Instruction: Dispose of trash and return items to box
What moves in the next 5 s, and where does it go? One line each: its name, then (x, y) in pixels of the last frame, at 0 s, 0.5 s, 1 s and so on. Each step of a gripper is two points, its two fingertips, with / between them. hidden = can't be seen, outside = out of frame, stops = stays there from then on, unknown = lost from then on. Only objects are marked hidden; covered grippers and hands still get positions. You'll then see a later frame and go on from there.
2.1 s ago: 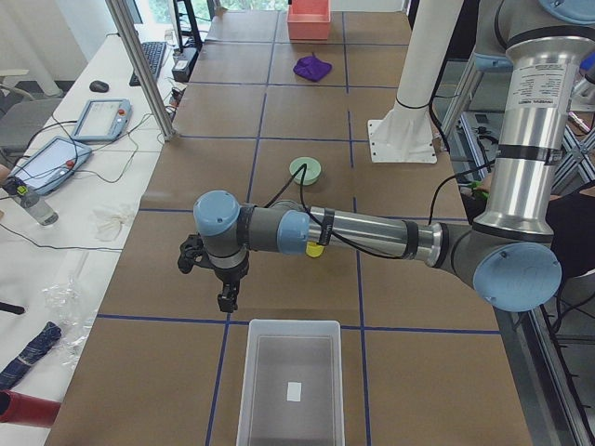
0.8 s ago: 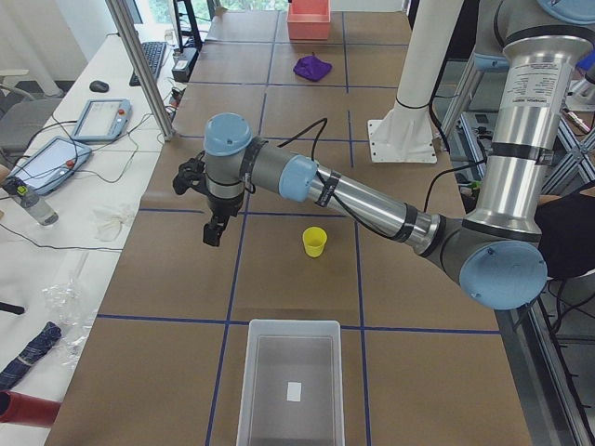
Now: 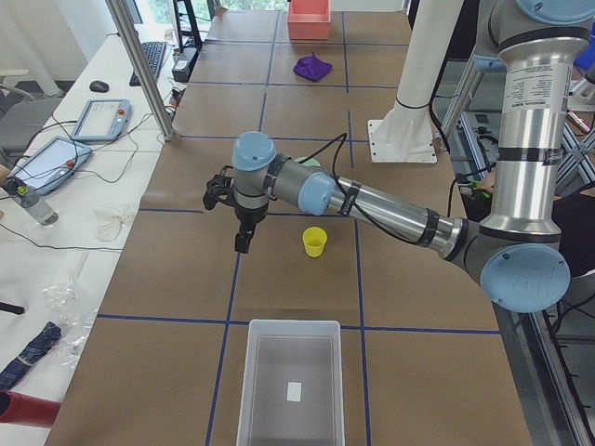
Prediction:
yellow cup: (314, 242) (314, 242) (314, 242) (314, 242) (314, 242) (314, 237) (312, 229) (311, 220) (307, 214) (299, 212) (280, 225)
robot's left gripper: (244, 251)/(255, 224) (278, 247)/(282, 220) (297, 254)/(298, 228) (306, 256)/(306, 231) (313, 261)/(313, 237) (314, 262)/(315, 243) (313, 251)/(313, 250) (309, 233)/(309, 232) (312, 220)/(312, 220) (297, 220)/(297, 219) (266, 219)/(266, 218)
robot's right gripper: (290, 4)/outside (290, 5)/outside (291, 5)/outside (290, 5)/outside (290, 5)/outside (290, 5)/outside (288, 5)/outside (289, 8)/(290, 3) (292, 19)/(294, 13) (295, 38)/(297, 32) (300, 58)/(303, 50)

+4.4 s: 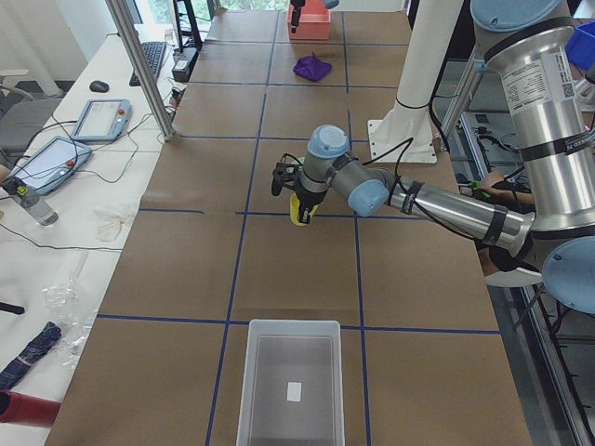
yellow cup: (302, 210) (283, 223) (263, 236) (252, 254) (248, 278) (247, 310) (248, 315) stops
robot's left gripper: (300, 220)/(300, 219) (269, 218)/(270, 217) (255, 237)/(256, 236) (243, 267)/(244, 266) (241, 288)/(242, 287) (242, 320)/(242, 319) (244, 328)/(245, 327) stops
robot's right gripper: (294, 35)/(297, 29) (299, 55)/(302, 48) (305, 67)/(307, 59) (307, 70)/(309, 62) (309, 69)/(309, 65) (309, 65)/(309, 65) (306, 58)/(306, 58) (304, 63)/(306, 57) (310, 79)/(311, 69) (316, 84)/(316, 73) (316, 84)/(315, 72)

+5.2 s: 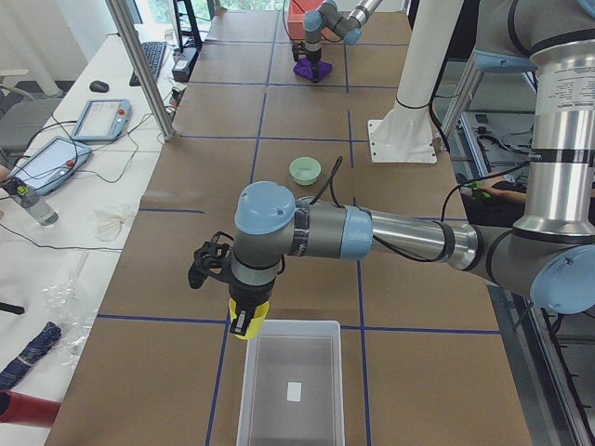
yellow cup: (248, 318) (248, 318) (252, 320) (262, 328) (272, 336) (283, 341) (294, 346) (301, 348) stops
purple cloth: (312, 68) (312, 68) (311, 66) (306, 60) (301, 55) (296, 38) (291, 19) (289, 6) (292, 3) (294, 1) hidden
robot's left gripper: (242, 329)/(243, 328) (243, 331)/(244, 329) (241, 328)/(242, 327) (242, 330)/(242, 328) (266, 348)/(266, 346) (288, 365)/(289, 364) (293, 362)/(293, 361) (297, 359)/(297, 358) (296, 357)/(298, 353) (281, 356)/(292, 332) (262, 338)/(279, 309)
robot's right gripper: (316, 84)/(314, 72) (316, 83)/(314, 72) (316, 81)/(315, 77) (311, 72)/(311, 71) (304, 50)/(304, 49) (298, 22)/(298, 21) (294, 3)/(294, 3) outside outside outside outside

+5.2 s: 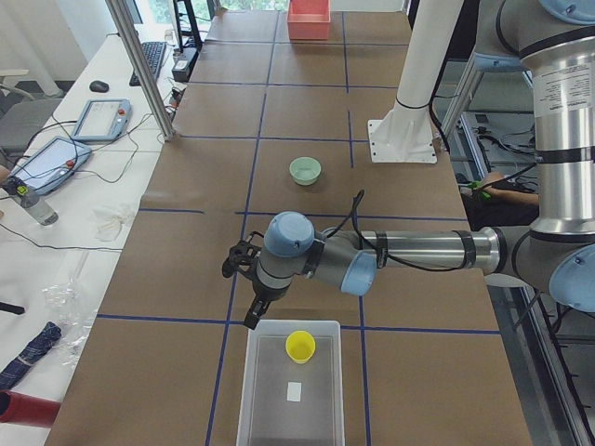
light green bowl: (305, 170) hidden hidden hidden hidden (305, 170) (305, 170) (305, 169) (307, 165) (297, 162) (272, 160)
robot's left gripper: (252, 324)/(270, 295) (232, 289)/(247, 260) (235, 242)/(244, 214) (262, 207)/(263, 181) (286, 193)/(282, 171) (300, 179)/(294, 161) (311, 182)/(306, 166) (317, 190)/(311, 176) (315, 184)/(314, 181) (304, 168)/(304, 168) (276, 162)/(276, 161)
robot's right gripper: outside outside outside outside outside outside outside outside outside stops

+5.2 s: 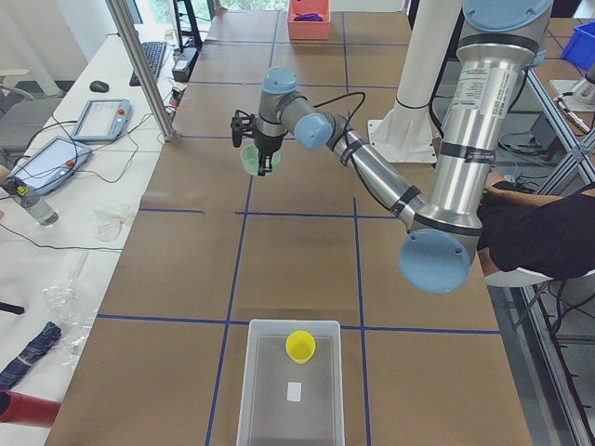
light green bowl: (259, 159) (238, 227) hidden hidden hidden hidden (287, 427) stops
robot's left gripper: (261, 176)/(261, 175) (231, 245)/(232, 244) (233, 338)/(233, 336) (280, 397)/(280, 395) (290, 424)/(290, 422) (287, 443)/(286, 434) outside/(278, 410) (231, 394)/(236, 353) (212, 340)/(225, 306) (226, 320)/(235, 288) (243, 323)/(247, 290)
robot's right gripper: (299, 3)/outside (294, 7)/(294, 0) (286, 6)/(287, 1) stops

